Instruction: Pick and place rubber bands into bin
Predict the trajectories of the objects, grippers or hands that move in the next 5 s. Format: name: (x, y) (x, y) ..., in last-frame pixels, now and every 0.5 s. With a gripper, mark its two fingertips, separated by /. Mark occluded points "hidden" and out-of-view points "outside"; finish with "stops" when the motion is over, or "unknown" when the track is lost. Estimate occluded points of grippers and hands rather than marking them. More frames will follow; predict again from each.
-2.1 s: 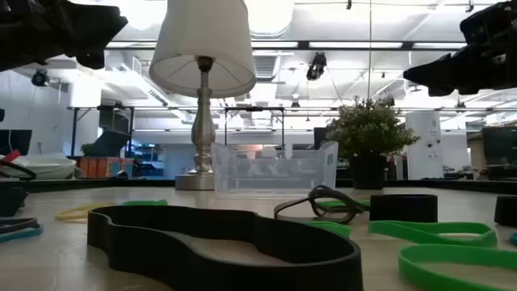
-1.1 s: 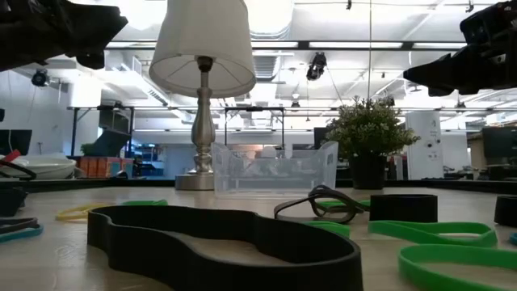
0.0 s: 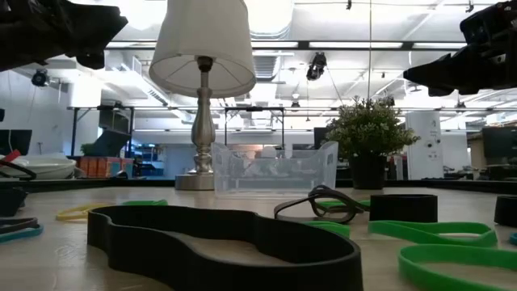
robot's left gripper: (127, 24)/(122, 18) (127, 24)/(122, 18) (125, 16)/(120, 10) (124, 11)/(119, 5) (113, 8)/(100, 0) (166, 5)/(156, 0) (167, 47)/(156, 44) (82, 117)/(64, 119) (21, 158)/outside (4, 187)/outside (5, 191)/outside
robot's right gripper: (407, 75)/(404, 76) (407, 73)/(404, 76) (407, 72)/(404, 77) (407, 68)/(403, 72) outside outside outside outside (430, 0)/(421, 2) (427, 4)/(418, 6) (427, 4)/(418, 6)

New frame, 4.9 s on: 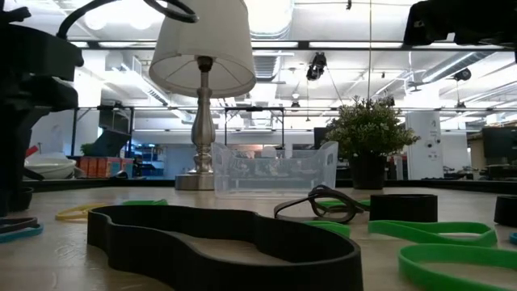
wide black rubber band: (15, 200) (12, 200) (60, 164) (193, 101) (258, 117) (266, 133) (273, 177) (275, 186) stops
wide black rubber band: (403, 209) (403, 209) (403, 209) (403, 209) (403, 209) (403, 209) (403, 209) (403, 209) (403, 209) (403, 209) (418, 204)
robot's left gripper: (4, 191)/outside (4, 197)/outside (31, 181)/(30, 181) (209, 100)/(209, 100) (256, 118)/(256, 118) (258, 116)/(259, 119) (245, 119)/(245, 123) (206, 77)/(200, 80) (157, 53)/(146, 58) stops
robot's right gripper: (427, 4)/(418, 6) (427, 4)/(418, 7) (427, 4)/(418, 7) (427, 4)/(418, 7) (427, 6)/(418, 9) (427, 7)/(418, 10) (435, 50)/(425, 53) (419, 78)/(406, 80) (408, 159)/(397, 157) (405, 191)/(393, 187) (404, 210)/(392, 205)

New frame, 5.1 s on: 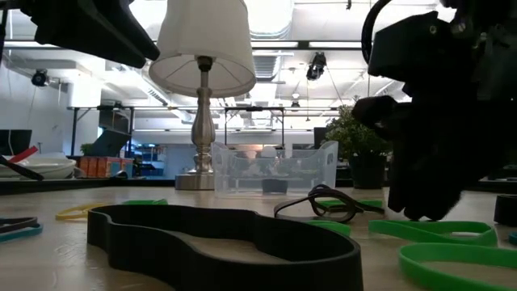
wide black rubber band: (422, 203) (404, 188) (345, 114) (292, 112) (275, 127) (275, 131) (276, 151) (281, 177) (290, 183) (297, 187) (297, 187)
robot's left gripper: (155, 54)/(145, 59) (155, 54)/(145, 59) (155, 54)/(145, 60) (154, 56)/(144, 61) (154, 56)/(144, 61) (154, 56)/(144, 61) (154, 57)/(143, 62) (153, 58)/(143, 63) (122, 110)/(107, 114) (161, 146)/(147, 155) (170, 156)/(158, 165)
robot's right gripper: (405, 219)/(393, 214) (384, 199)/(384, 199) (327, 121)/(327, 121) (287, 114)/(287, 114) (274, 132)/(274, 132) (271, 135)/(272, 132) (275, 142)/(275, 138) (275, 138)/(275, 133) (295, 84)/(288, 82) outside outside

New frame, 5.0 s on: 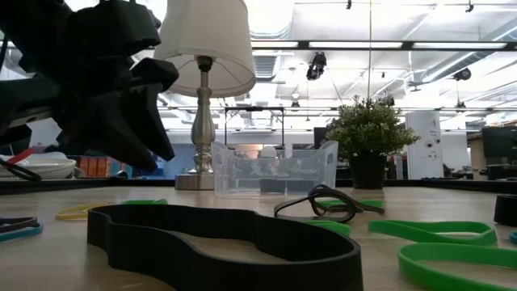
green rubber band: (144, 204) (144, 204) (151, 201) (174, 189) (203, 167) (233, 145) (248, 150) (251, 179) stops
robot's left gripper: (170, 155)/(158, 164) (175, 192)/(160, 201) (163, 205)/(161, 205) (199, 166)/(199, 166) (253, 104)/(253, 104) (258, 106)/(258, 106) (249, 123)/(249, 123) (251, 119)/(251, 125) (229, 82)/(227, 87) (192, 61)/(183, 65) outside
robot's right gripper: outside outside outside outside outside outside outside outside (507, 40)/(482, 45) (513, 131)/(494, 131) (491, 193)/(476, 188)

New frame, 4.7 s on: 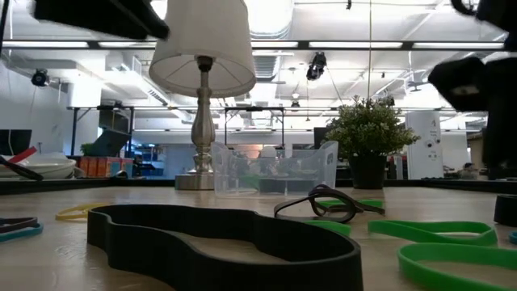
wide black rubber band: (508, 211) (507, 211) (507, 211) (493, 195) (396, 124) (304, 103) (280, 145) (266, 181) (258, 184) stops
robot's left gripper: (165, 32)/(150, 33) outside outside outside outside outside outside (136, 1)/outside (93, 95)/(74, 94) (35, 167)/(4, 170) (3, 195)/outside
robot's right gripper: (506, 173)/(489, 170) (494, 191)/(479, 187) (510, 213)/(493, 208) (491, 202)/(491, 202) (358, 87)/(358, 87) (285, 110)/(285, 110) (279, 128)/(279, 128) (277, 127)/(277, 124) (282, 107)/(279, 105) (320, 36)/(305, 39) outside/(338, 6)

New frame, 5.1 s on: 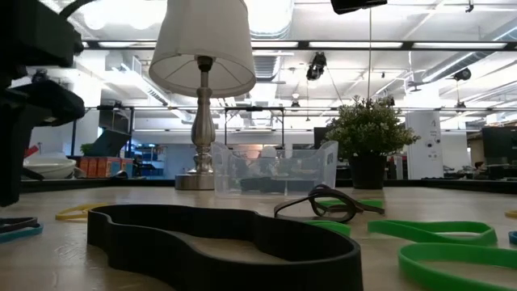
blue rubber band: (19, 232) (20, 232) (27, 225) (46, 192) (137, 131) (201, 108) (224, 119) (250, 129) (256, 146) (259, 167) (260, 180)
robot's left gripper: outside outside outside (50, 161)/(50, 161) (153, 74)/(153, 74) (193, 52)/(193, 52) (233, 65)/(233, 65) (256, 82)/(256, 82) (254, 109)/(254, 109) (254, 110)/(253, 116) (246, 102)/(244, 108)
robot's right gripper: outside/(339, 5) (361, 1)/(340, 8) (362, 9)/(344, 15) (362, 9)/(345, 15) (365, 19)/(350, 23) (359, 34)/(348, 37) (362, 39)/(352, 42) (369, 49)/(360, 52) (370, 50)/(360, 53) (370, 50)/(360, 53) (395, 69)/(385, 73)

